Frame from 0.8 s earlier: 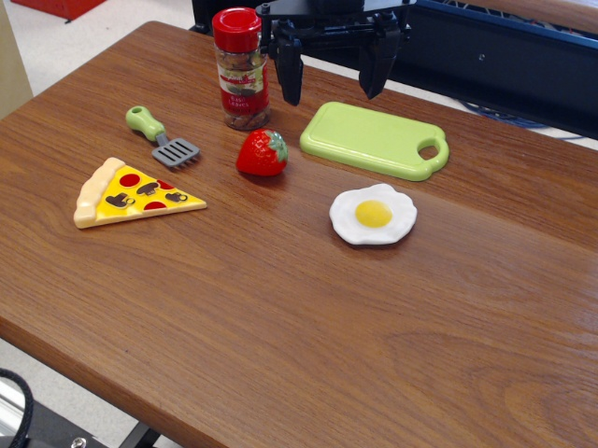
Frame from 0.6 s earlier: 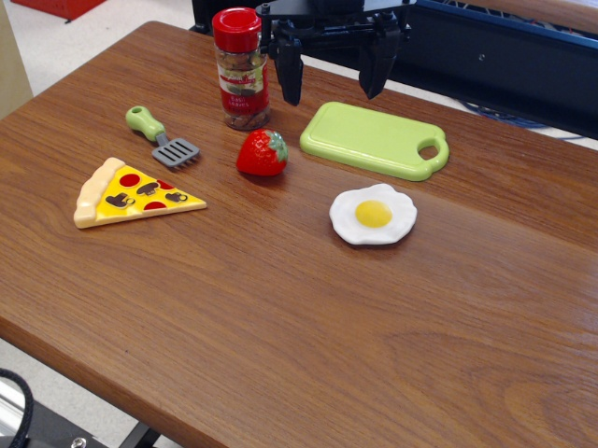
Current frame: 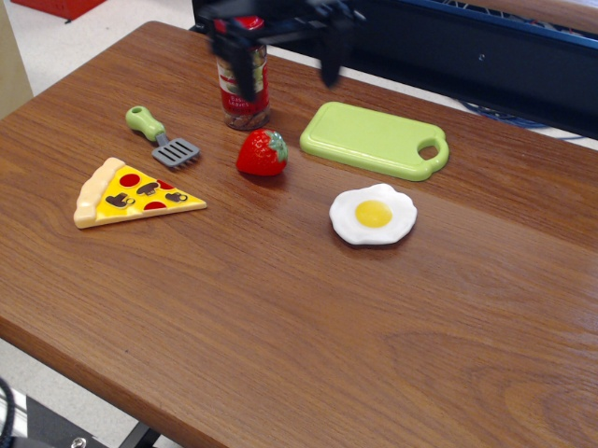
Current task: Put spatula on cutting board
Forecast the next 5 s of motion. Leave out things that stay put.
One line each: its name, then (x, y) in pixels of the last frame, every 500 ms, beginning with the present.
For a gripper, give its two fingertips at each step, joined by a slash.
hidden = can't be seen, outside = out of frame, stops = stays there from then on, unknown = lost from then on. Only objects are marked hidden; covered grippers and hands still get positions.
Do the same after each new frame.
green-handled toy spatula: (163, 137) (163, 137) (163, 137) (163, 137) (163, 137) (164, 136) (165, 136) (165, 130) (156, 104) (143, 65) (256, 49)
black robot gripper: (249, 100)/(330, 86) (168, 85)/(242, 63) (114, 87)/(181, 60) (106, 108)/(163, 80) (115, 112)/(165, 86) (123, 121)/(165, 99) (132, 129)/(165, 112) (137, 131)/(164, 118) (129, 107)/(158, 93) (114, 75)/(145, 60) (215, 61)/(239, 49)

